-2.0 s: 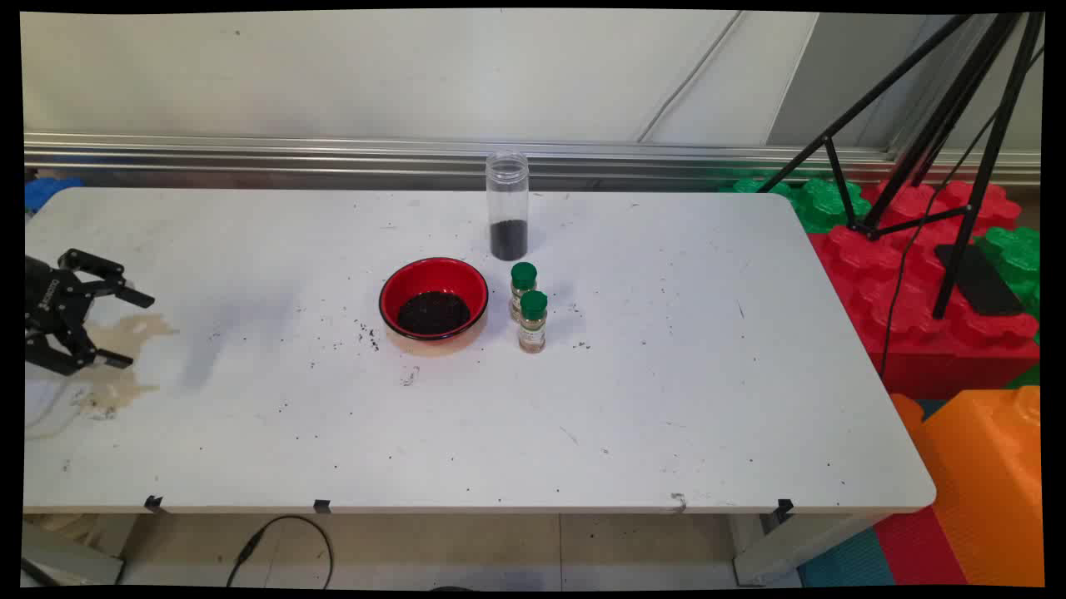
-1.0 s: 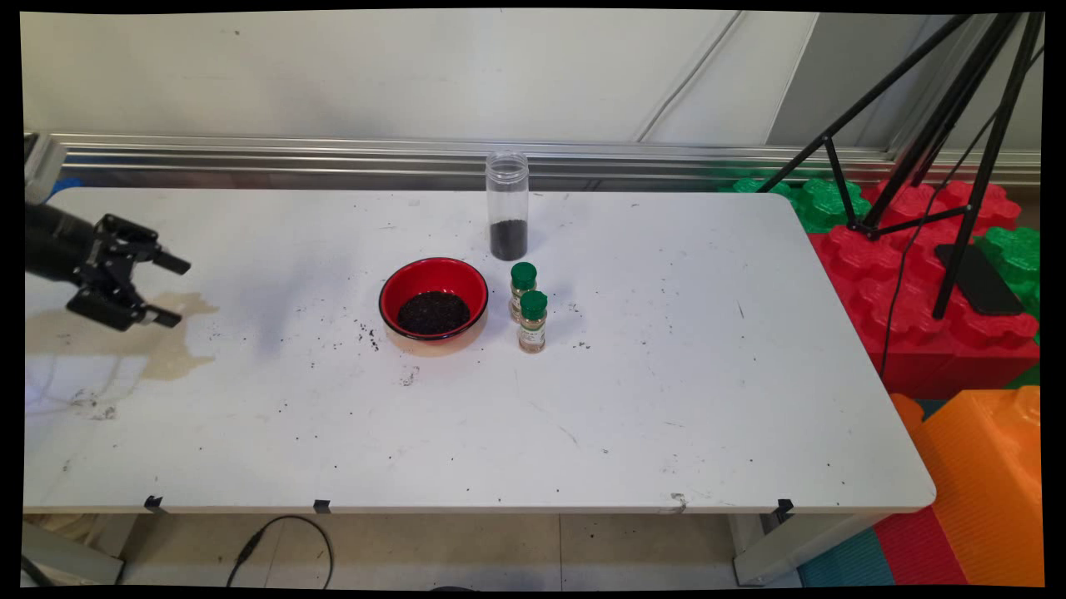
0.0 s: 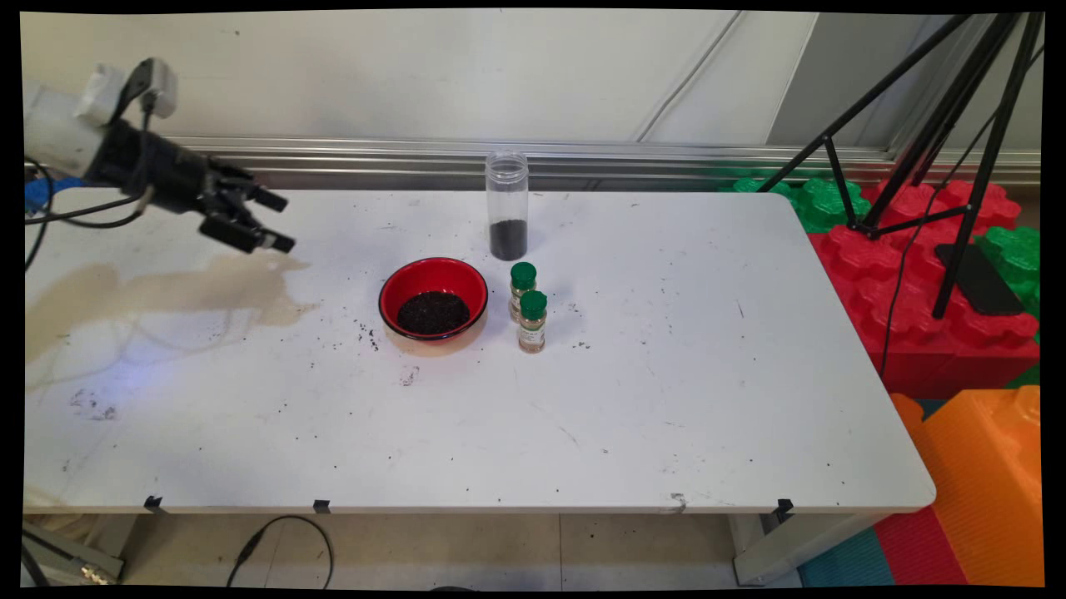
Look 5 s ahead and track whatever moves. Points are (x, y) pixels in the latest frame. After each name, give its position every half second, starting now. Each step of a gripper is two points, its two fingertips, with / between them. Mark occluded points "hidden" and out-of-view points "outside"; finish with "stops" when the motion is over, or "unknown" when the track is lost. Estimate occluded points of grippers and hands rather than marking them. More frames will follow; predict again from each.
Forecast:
black two-finger gripper: (285, 205)/(293, 246) (336, 191)/(349, 227) (382, 182)/(395, 217) (427, 175)/(441, 210) (464, 176)/(478, 214) (487, 184)/(499, 222) (496, 187)/(506, 227) (501, 189)/(508, 231) (505, 191)/(511, 233) (513, 196)/(520, 227) (519, 199)/(528, 223)

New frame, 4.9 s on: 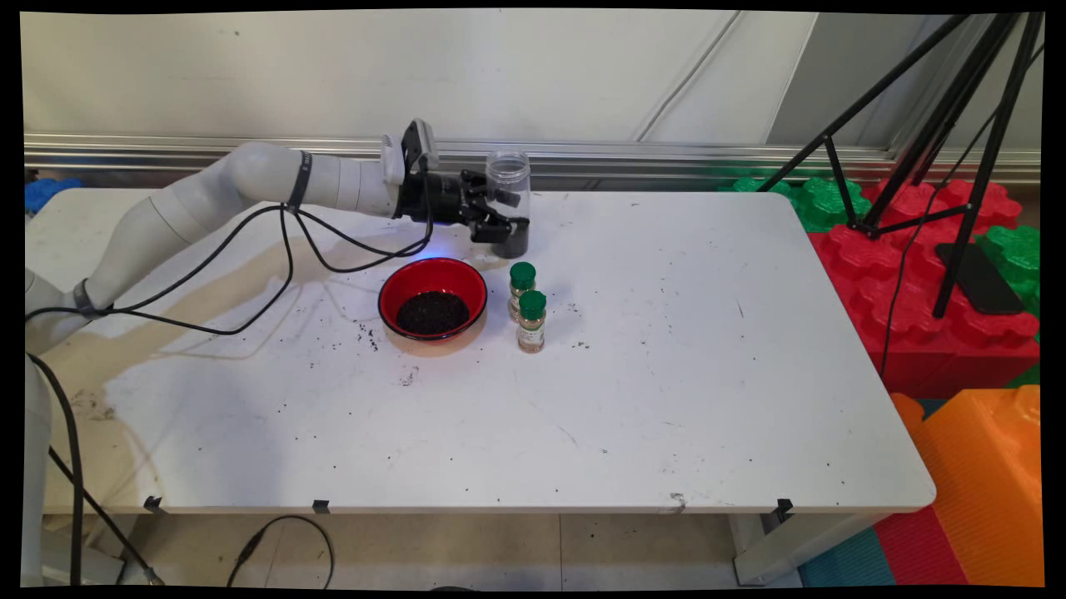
clear plastic jar: (510, 205) (506, 202) (495, 190) (478, 181) (461, 178) (447, 180) (435, 186) (428, 194) (424, 201) stops
black two-finger gripper: (520, 200)/(528, 223) (516, 197)/(524, 221) (506, 185)/(515, 211) (490, 173)/(498, 203) (476, 168)/(483, 202) (462, 167)/(467, 204) (451, 172)/(455, 211) (446, 180)/(448, 219) (444, 185)/(446, 222) (442, 185)/(442, 220) (441, 185)/(440, 213)

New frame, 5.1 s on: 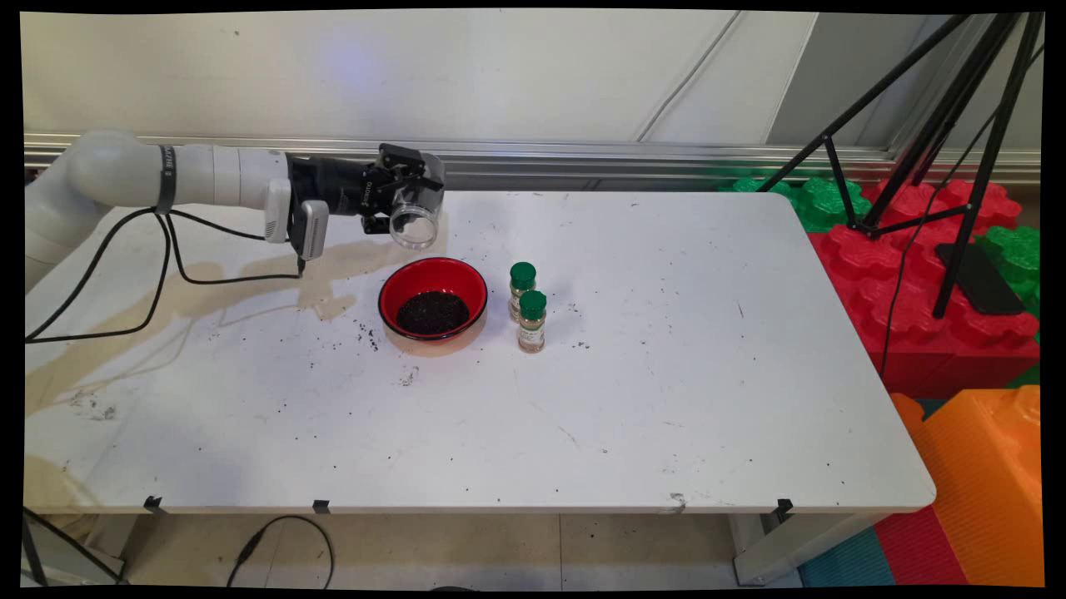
black two-finger gripper: (441, 185)/(440, 211) (445, 184)/(442, 205) (447, 182)/(443, 199) (449, 179)/(445, 193) (451, 177)/(446, 190) stops

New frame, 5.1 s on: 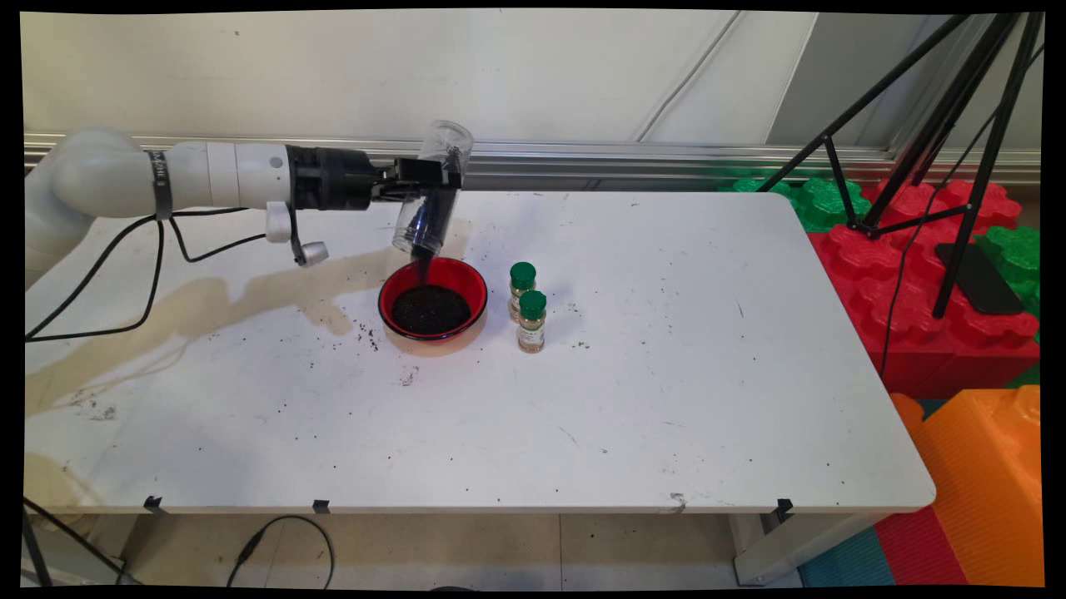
clear plastic jar: (433, 190) (433, 186) (433, 178) (434, 168) (434, 161) (432, 154) (430, 148) (428, 140) (427, 141) (428, 154) (426, 161)
black two-finger gripper: (460, 180)/(455, 190) (461, 178)/(456, 186) (461, 171)/(456, 178) (463, 164)/(456, 169) (462, 159)/(455, 162) (460, 153)/(454, 154) (457, 148)/(452, 145) (456, 140)/(449, 135) (455, 139)/(449, 137) (456, 151)/(449, 151) (454, 155)/(448, 160)

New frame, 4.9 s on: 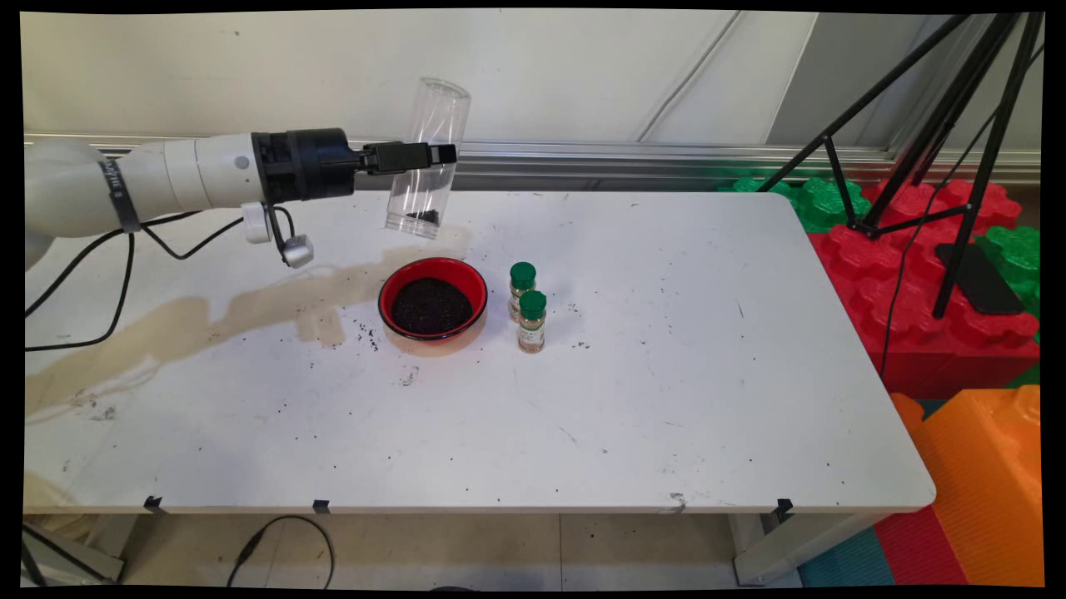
clear plastic jar: (426, 158) (425, 168) (424, 173) (419, 173) (411, 168) (400, 157) (391, 136) (388, 125) (395, 124) (403, 124) (416, 129)
black two-finger gripper: (455, 153)/(448, 156) (453, 159)/(447, 169) (452, 159)/(445, 178) (448, 154)/(441, 185) (440, 143)/(435, 183) (427, 131)/(425, 176) (418, 121)/(420, 166) (409, 114)/(418, 159) (416, 119)/(425, 154) (423, 123)/(433, 150) (435, 132)/(445, 152)

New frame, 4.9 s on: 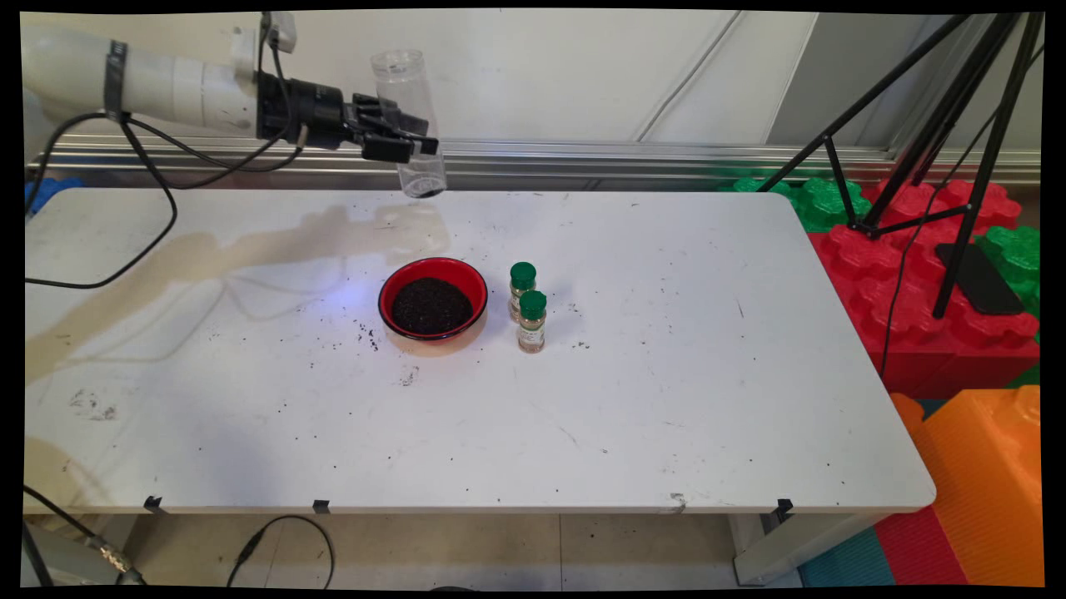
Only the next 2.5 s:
clear plastic jar: (408, 123) (438, 147) (469, 170) (487, 187) (497, 199) (503, 208)
black two-finger gripper: (428, 126)/(438, 146) (455, 148)/(465, 168) (481, 170)/(493, 190) (499, 187)/(510, 205) (505, 197)/(519, 218) (508, 203)/(523, 230)

